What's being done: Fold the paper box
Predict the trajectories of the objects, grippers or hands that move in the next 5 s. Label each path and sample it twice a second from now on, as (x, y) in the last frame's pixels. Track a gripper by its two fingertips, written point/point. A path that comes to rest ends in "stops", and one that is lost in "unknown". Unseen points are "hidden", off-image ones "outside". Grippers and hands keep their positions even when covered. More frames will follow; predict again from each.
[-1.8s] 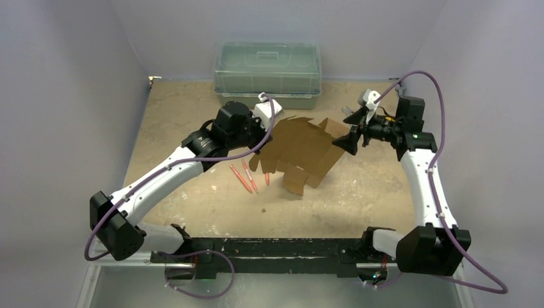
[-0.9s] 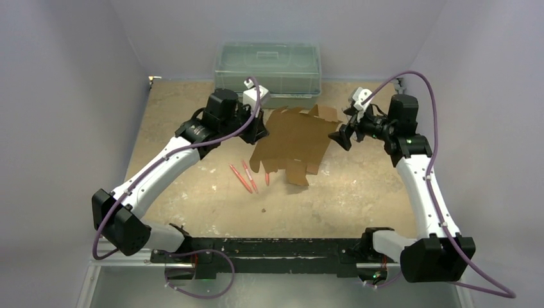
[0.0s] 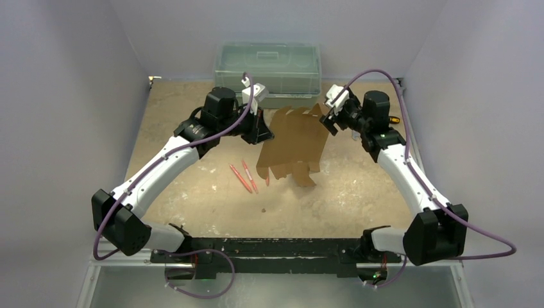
brown cardboard box blank: (293, 143) (294, 143) (288, 125) (293, 124) (296, 138) (300, 149) (298, 154) (298, 161) (298, 162) (294, 157) (293, 158)
robot's left gripper: (273, 135)/(274, 135) (273, 135)/(273, 135) (270, 114)/(271, 114) (283, 101)/(284, 102) (295, 119)/(296, 119) (303, 124)/(303, 125) (306, 128)/(306, 129) (301, 136)/(302, 137) stops
robot's right gripper: (321, 118)/(335, 100) (327, 107)/(329, 105) (330, 106)/(330, 106) (332, 113)/(332, 113) (331, 129)/(331, 129) (335, 138)/(335, 138) (330, 146)/(330, 146) (329, 151)/(330, 151) (327, 153)/(328, 152) (319, 153)/(320, 153) (314, 153)/(316, 153)

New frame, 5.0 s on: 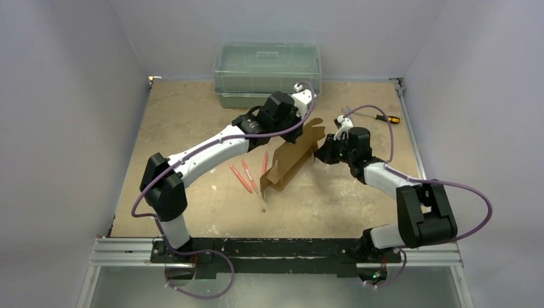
brown cardboard box blank: (293, 158) (292, 160) (292, 160) (292, 160) (292, 160) (292, 160) (289, 159) (280, 154) (275, 151) stops
red pen: (250, 176) (247, 176) (247, 176) (247, 176) (247, 176) (247, 176) (246, 177) (241, 178) stops
robot's left gripper: (302, 133)/(303, 133) (306, 140)/(307, 141) (305, 140)/(306, 141) (305, 141)/(305, 141) (305, 141)/(305, 141) (305, 140)/(305, 141) (306, 141)/(306, 142) (306, 145)/(306, 145) (299, 141)/(300, 142) stops
robot's right gripper: (314, 153)/(315, 153) (313, 154)/(317, 153) (325, 148)/(335, 147) (327, 147)/(341, 129) (322, 154)/(330, 148) (330, 151)/(330, 151) (315, 151)/(315, 151) (308, 150)/(308, 150) (317, 133)/(322, 134) (316, 141)/(323, 140) (330, 139)/(342, 122)

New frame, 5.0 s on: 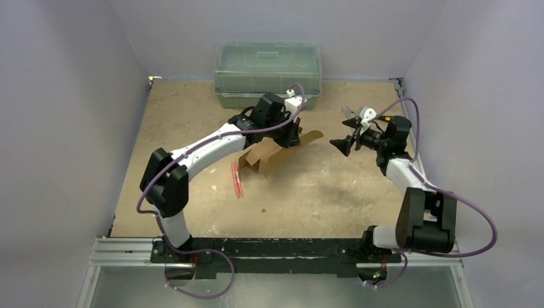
brown cardboard box blank: (276, 151) (277, 151) (280, 151) (281, 151) (283, 151) (286, 149) (290, 147) (290, 145) (292, 143) (296, 142) (306, 142)
robot's left gripper: (299, 143)/(300, 144) (300, 143)/(300, 143) (303, 145)/(303, 145) (303, 144)/(304, 144) (304, 145)/(305, 145) (308, 143)/(309, 143) (311, 138)/(311, 138) (311, 137)/(311, 137) (311, 134)/(311, 135) (316, 133)/(316, 133) (344, 141)/(345, 141)
robot's right gripper: (330, 140)/(342, 122) (330, 165)/(330, 141) (344, 161)/(348, 138) (360, 157)/(371, 134) (365, 170)/(376, 152) (359, 160)/(369, 138) (339, 148)/(347, 125) (325, 138)/(332, 118) (326, 133)/(326, 132) (335, 134)/(335, 134) (366, 147)/(366, 147)

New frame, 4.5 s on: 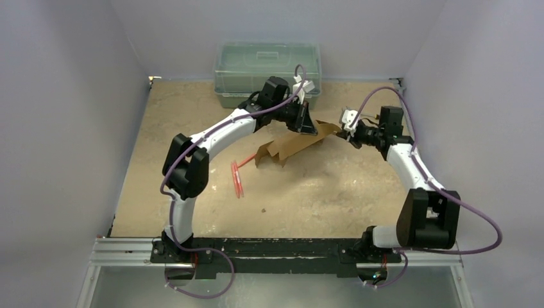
brown cardboard box blank: (297, 142) (307, 142) (316, 141) (326, 140) (322, 140) (321, 139) (324, 144) (329, 151) (334, 158) stops
robot's left gripper: (317, 133)/(317, 133) (346, 142)/(346, 142) (362, 152)/(362, 152) (349, 129)/(350, 129) (344, 126)/(345, 126) (340, 124)/(340, 124) (335, 122)/(336, 122) (333, 123)/(333, 123) (331, 121)/(331, 121) (331, 120)/(331, 120) (331, 116)/(332, 116)
robot's right gripper: (336, 134)/(336, 134) (368, 148)/(368, 148) (383, 166)/(385, 163) (378, 164)/(392, 145) (368, 156)/(377, 138) (361, 140)/(374, 125) (353, 126)/(365, 117) (351, 132)/(362, 126) (358, 145)/(369, 138) (360, 144)/(369, 138) (365, 138)/(365, 138)

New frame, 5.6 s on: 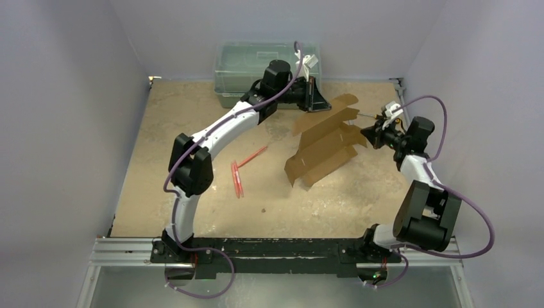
brown cardboard box blank: (326, 143) (323, 155) (327, 164) (328, 163) (330, 164) (332, 168) (332, 165) (324, 146) (324, 157) (328, 162) (326, 161)
robot's left gripper: (331, 107)/(332, 107) (340, 143)/(340, 143) (338, 141)/(338, 141) (336, 137)/(336, 137) (327, 129)/(327, 129) (317, 135)/(317, 135) (316, 133)/(317, 133) (319, 105)/(320, 105) (327, 127)/(328, 127) stops
robot's right gripper: (361, 130)/(361, 130) (360, 135)/(360, 135) (361, 140)/(361, 140) (360, 142)/(360, 142) (360, 144)/(360, 144) (360, 146)/(360, 145) (360, 142)/(360, 142) (353, 131)/(353, 131) (352, 133)/(352, 133) (350, 141)/(350, 140) (351, 142)/(357, 134)

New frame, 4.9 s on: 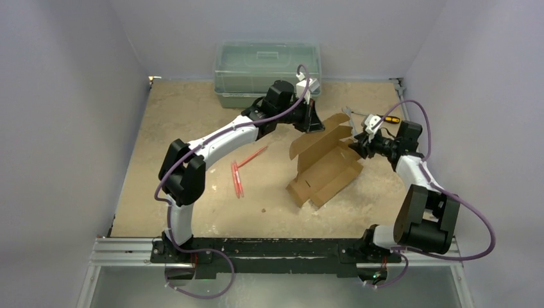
brown cardboard box blank: (326, 162) (327, 158) (325, 151) (320, 144) (319, 149) (324, 153) (327, 156) (343, 160) (350, 166) (356, 167) (352, 145)
robot's left gripper: (324, 128)/(325, 128) (326, 125)/(326, 125) (331, 113)/(331, 114) (335, 130)/(336, 130) (335, 143)/(336, 143) (330, 131)/(330, 131) (331, 133)/(331, 133) (347, 135)/(347, 135) (362, 150)/(363, 150) (351, 134)/(352, 134) (357, 110)/(357, 110)
robot's right gripper: (349, 144)/(354, 137) (357, 142)/(360, 138) (357, 130)/(357, 130) (354, 128)/(354, 128) (354, 133)/(354, 133) (360, 135)/(361, 135) (364, 137)/(365, 136) (378, 142)/(378, 141) (373, 160)/(373, 160) (381, 158)/(382, 158) (391, 130)/(391, 130)

